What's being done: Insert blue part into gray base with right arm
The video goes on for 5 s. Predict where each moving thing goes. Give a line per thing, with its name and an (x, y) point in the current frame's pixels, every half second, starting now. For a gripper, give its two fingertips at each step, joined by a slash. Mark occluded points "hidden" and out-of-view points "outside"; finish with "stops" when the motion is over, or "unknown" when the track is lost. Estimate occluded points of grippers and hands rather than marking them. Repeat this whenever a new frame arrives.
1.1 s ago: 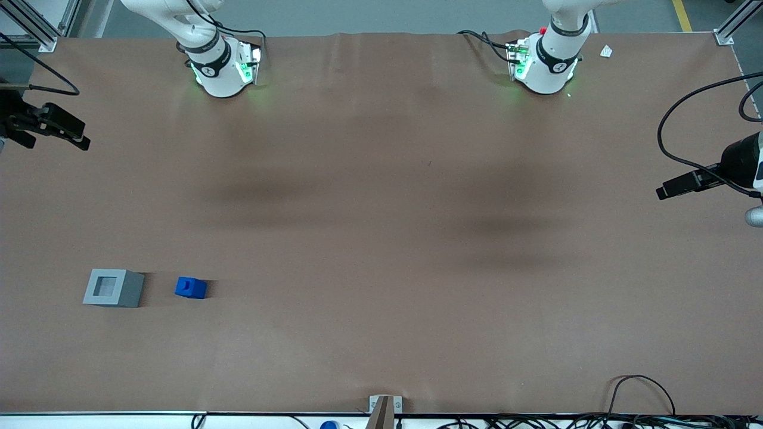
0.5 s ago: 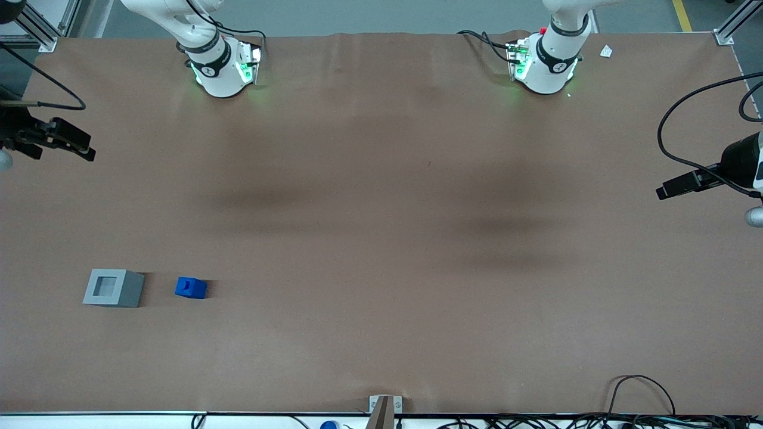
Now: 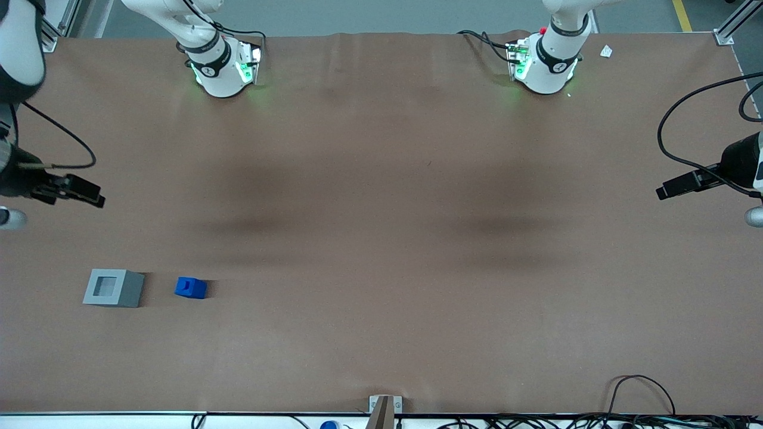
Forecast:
small blue part: (191, 287) (191, 287) (191, 287) (191, 287) (191, 287) (190, 288) (172, 287) (134, 282) (105, 274) (93, 272) (94, 278)
left gripper: (101, 207)/(105, 199) (146, 247)/(147, 238) (181, 273)/(184, 262) (198, 287)/(200, 278) (203, 291)/(205, 282) (196, 291)/(198, 282) (176, 289)/(177, 279) (138, 285)/(139, 275) (108, 276)/(109, 268) (95, 274)/(97, 266) (98, 282)/(99, 273)

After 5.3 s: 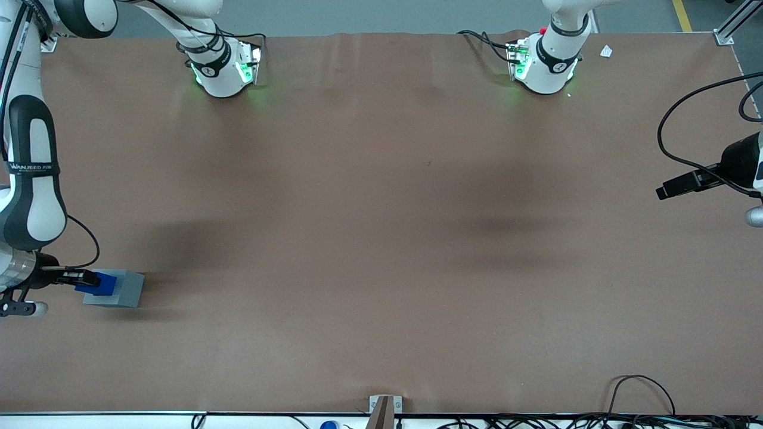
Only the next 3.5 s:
left gripper: (99, 286)/(100, 278) (100, 287)/(101, 279) (101, 288)/(102, 280) (101, 290)/(103, 281) (89, 247)/(91, 239) (75, 201)/(77, 193) (75, 158)/(78, 149) (91, 162)/(95, 153)

